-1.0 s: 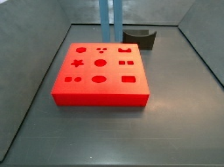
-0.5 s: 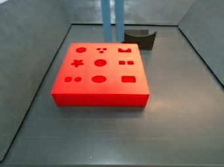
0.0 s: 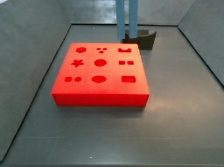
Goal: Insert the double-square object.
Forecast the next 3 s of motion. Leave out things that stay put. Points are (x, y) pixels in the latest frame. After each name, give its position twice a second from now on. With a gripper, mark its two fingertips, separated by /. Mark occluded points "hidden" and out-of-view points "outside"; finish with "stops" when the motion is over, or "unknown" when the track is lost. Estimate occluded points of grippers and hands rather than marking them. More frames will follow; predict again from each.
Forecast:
blue double-square peg: (127, 1) (127, 17) (130, 29) (128, 34) (127, 37) (127, 42) (125, 48)
robot gripper: outside outside (121, 22)/(143, 22) (118, 26)/(140, 25) (117, 30)/(139, 29) (117, 36)/(138, 36) (115, 42)/(136, 43)

